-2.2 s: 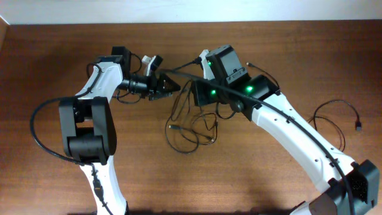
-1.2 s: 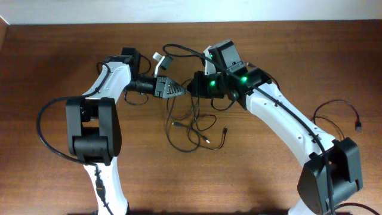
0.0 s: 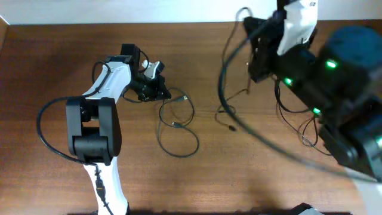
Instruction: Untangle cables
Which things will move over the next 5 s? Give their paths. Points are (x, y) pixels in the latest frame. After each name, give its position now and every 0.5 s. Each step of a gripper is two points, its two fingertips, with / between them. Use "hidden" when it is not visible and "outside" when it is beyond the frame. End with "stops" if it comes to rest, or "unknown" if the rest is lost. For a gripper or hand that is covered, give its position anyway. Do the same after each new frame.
thin black cable: (234, 78) (271, 73) (270, 75) stops
thicker dark grey cable: (178, 121) (178, 121) (178, 121) (178, 121) (178, 121) (185, 111) (195, 97) (239, 79) (249, 93) stops
robot's left gripper: (171, 97)/(171, 96) (171, 97)/(172, 96) (166, 98)/(177, 95) (156, 100)/(174, 91) (137, 99)/(157, 91) stops
robot's right gripper: (247, 22)/(247, 22) (310, 43)/(332, 44) (228, 95)/(252, 95) (166, 112)/(190, 109) (173, 110)/(198, 110) (161, 107)/(180, 106) (178, 84)/(178, 84) (229, 54)/(248, 53) (226, 66)/(252, 65) stops

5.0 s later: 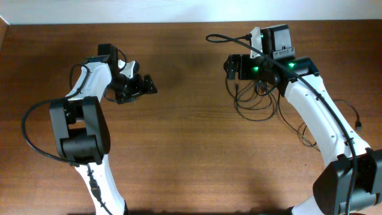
robot's left gripper: (137, 99)/(157, 92) (120, 66)/(146, 62) (104, 60)/(137, 62) (93, 36)/(131, 46) (101, 97)/(140, 111) (103, 121)/(143, 136) (120, 121)/(154, 135) (130, 129)/(159, 140) (129, 129)/(158, 140) (111, 129)/(143, 133) (111, 129)/(143, 133)

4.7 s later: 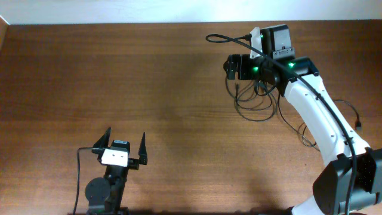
robot's right gripper: (226, 66)/(252, 66) (226, 66)/(252, 66) (226, 66)/(252, 66) (226, 64)/(253, 64) (254, 52)/(288, 46) (244, 62)/(275, 59) (250, 119)/(278, 113) (263, 142)/(292, 131) (265, 138)/(295, 124) (255, 138)/(281, 130) (255, 138)/(281, 130)

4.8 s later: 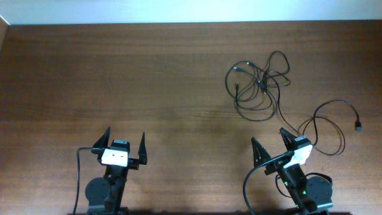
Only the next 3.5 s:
robot's right gripper: (255, 138)/(281, 130) (254, 140)/(284, 127) (259, 139)/(289, 125) (261, 136)/(293, 127) (261, 136)/(293, 127) (270, 133)/(302, 127) stops

